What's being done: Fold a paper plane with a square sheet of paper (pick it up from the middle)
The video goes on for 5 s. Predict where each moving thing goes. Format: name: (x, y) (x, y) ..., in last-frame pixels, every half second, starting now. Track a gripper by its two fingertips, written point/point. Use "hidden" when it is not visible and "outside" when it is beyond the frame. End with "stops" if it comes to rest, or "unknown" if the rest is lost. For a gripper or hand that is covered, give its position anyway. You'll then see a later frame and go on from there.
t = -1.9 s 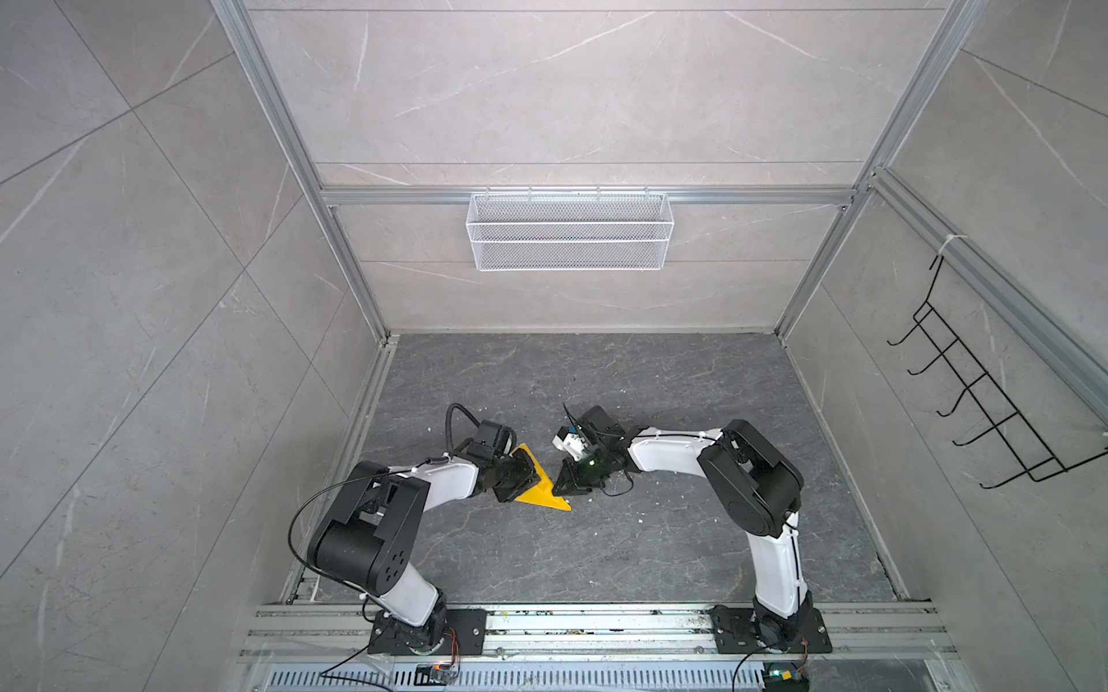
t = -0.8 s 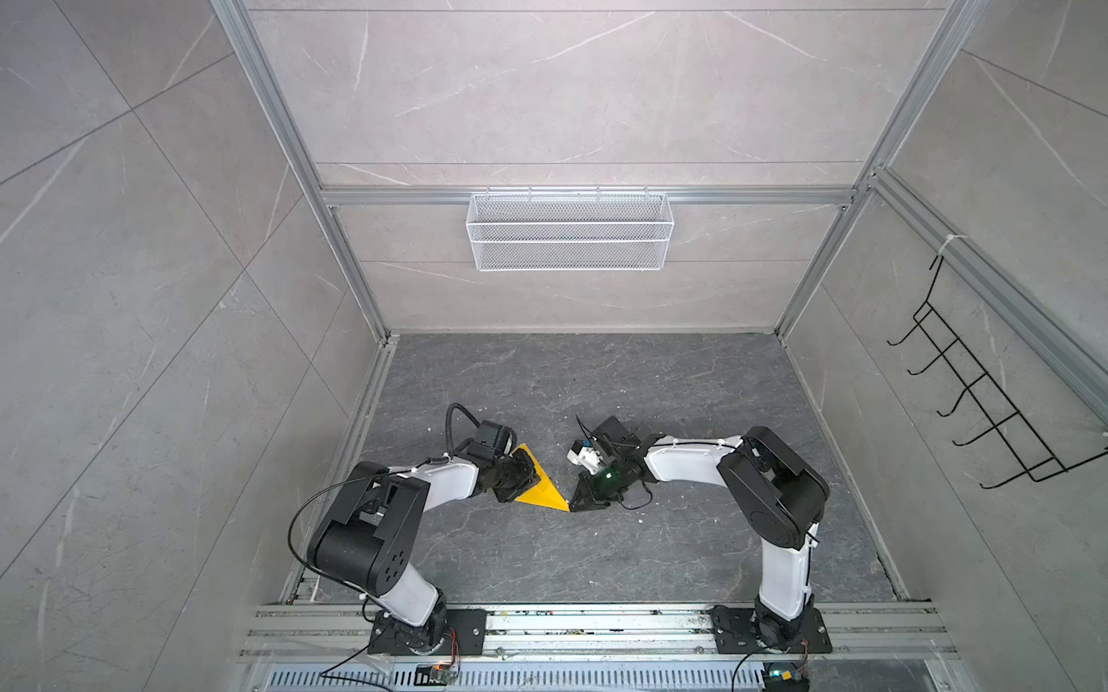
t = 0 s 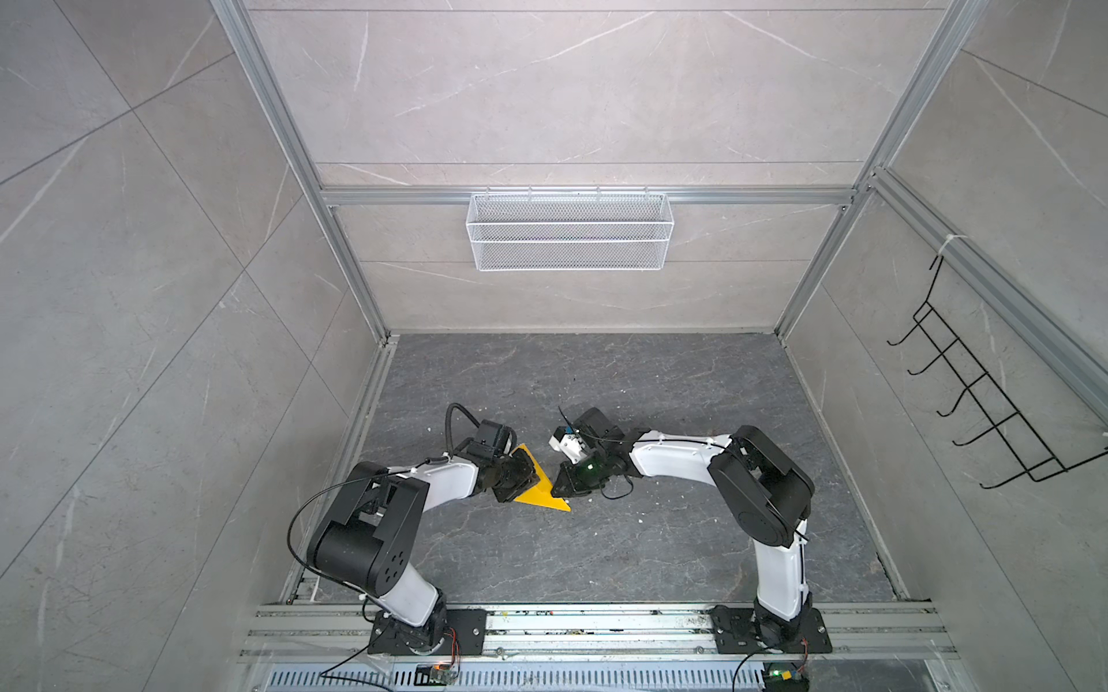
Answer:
left gripper: (537, 476)/(532, 483) (539, 474)/(534, 481) (543, 477)/(538, 483) (547, 486)/(542, 491) (545, 487)/(540, 493) (538, 484)/(533, 491) (531, 480)/(526, 486) (526, 473)/(521, 480) (519, 468)/(513, 474) (508, 461)/(503, 467) (503, 453)/(497, 458)

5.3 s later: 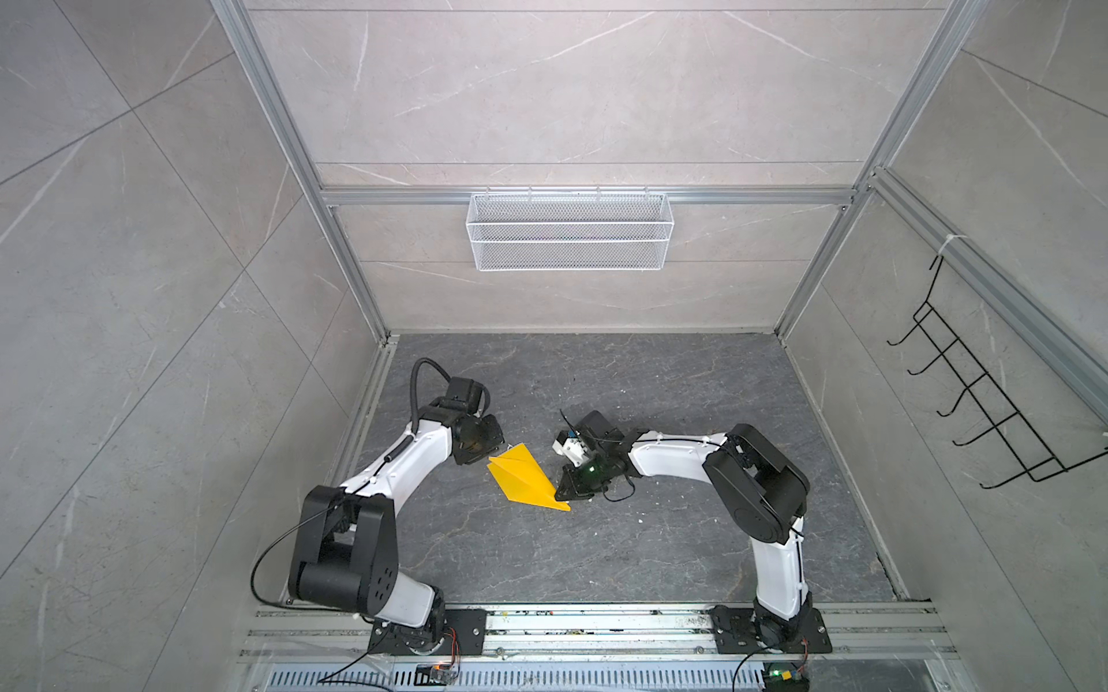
left gripper: (500, 448)/(493, 453) (521, 474)/(516, 481) stops
right gripper: (554, 497)/(559, 502) (554, 497)/(559, 502) (546, 493)/(552, 498) (539, 490)/(544, 495) (532, 486)/(537, 491) (549, 494)/(554, 500) (559, 496)/(564, 501) (559, 495)/(564, 500) (553, 496)/(558, 501) (547, 497)/(552, 502) (557, 502)/(562, 507)

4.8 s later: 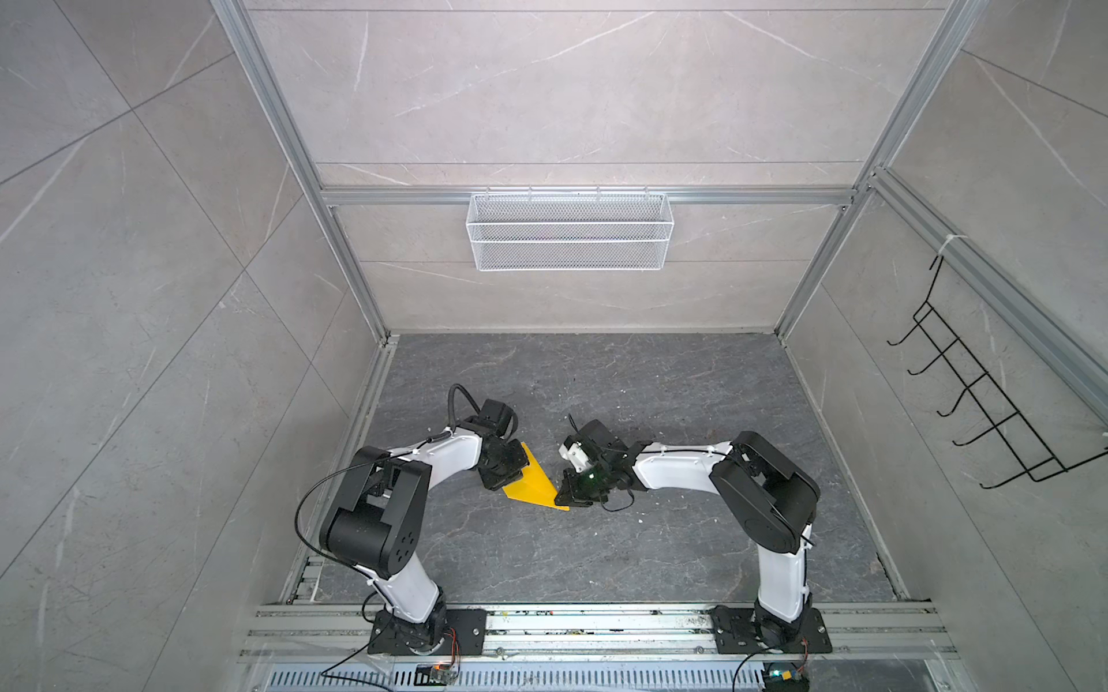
yellow folded paper: (526, 479) (526, 479) (527, 479) (528, 479) (529, 479) (530, 479) (527, 478) (509, 471) (466, 462) (492, 470) (516, 477)
left gripper: (521, 472)/(516, 479) (522, 472)/(517, 479) (524, 469)/(519, 476) (527, 463)/(521, 471) (529, 457)/(524, 466) (530, 453)/(525, 462) (528, 452)/(523, 460) (520, 442)/(516, 450) (523, 431)/(514, 436) (549, 449)/(540, 453) (567, 463)/(559, 467)
right gripper: (554, 502)/(559, 507) (561, 503)/(567, 508) (562, 498)/(568, 504) (558, 488)/(565, 496) (554, 478)/(562, 488) (556, 470)/(565, 483) (567, 459)/(579, 478) (580, 444)/(591, 472) (599, 434)/(604, 464) (605, 436)/(610, 466) (609, 438)/(614, 467)

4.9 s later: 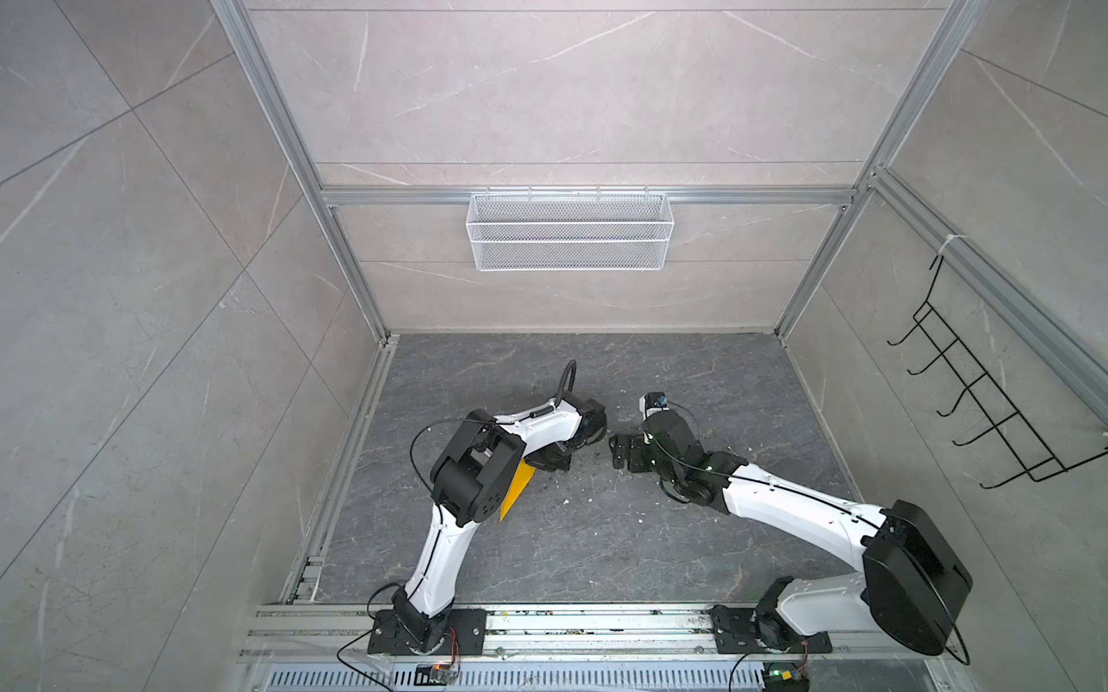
yellow folded paper: (512, 476) (532, 482) (552, 488) (552, 488) (549, 488) (549, 488) (549, 488) (549, 488) (557, 478) (584, 464) (604, 454)
left gripper: (570, 464)/(561, 467) (558, 460)/(551, 467) (547, 457)/(542, 467) (531, 488)/(526, 497) (535, 492)/(530, 500) (537, 493)/(532, 500) (537, 493)/(532, 500) (537, 493)/(532, 500) (538, 481)/(533, 489) (566, 464)/(561, 479) (593, 474)/(586, 489)
right gripper: (609, 438)/(615, 467) (607, 440)/(613, 469) (604, 443)/(611, 471) (595, 454)/(605, 477) (579, 469)/(592, 486) (568, 488)/(587, 500) (556, 497)/(575, 507) (547, 493)/(566, 505) (559, 484)/(574, 495) (585, 472)/(599, 482) (605, 461)/(620, 472)

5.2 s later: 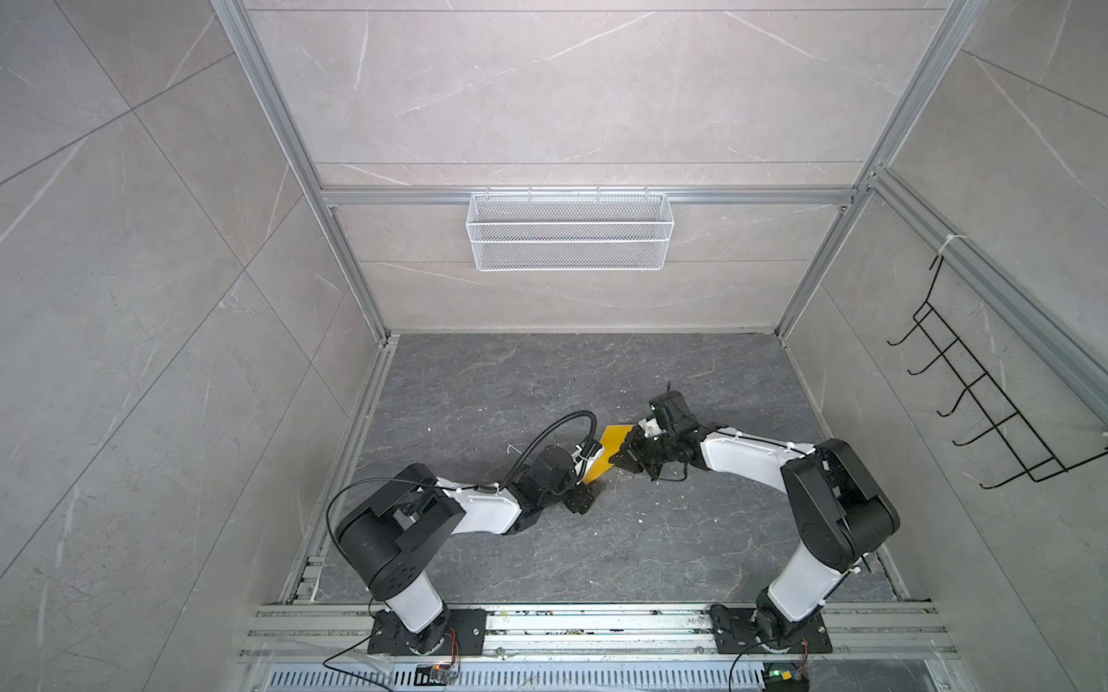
right gripper: (609, 458)/(623, 469) (609, 457)/(623, 467) (609, 457)/(623, 467) (608, 455)/(621, 471) (609, 450)/(627, 474) (625, 434)/(651, 462) (629, 441)/(651, 463) (631, 455)/(640, 467) (619, 464)/(626, 476) (608, 472)/(613, 484) (606, 469)/(611, 481)

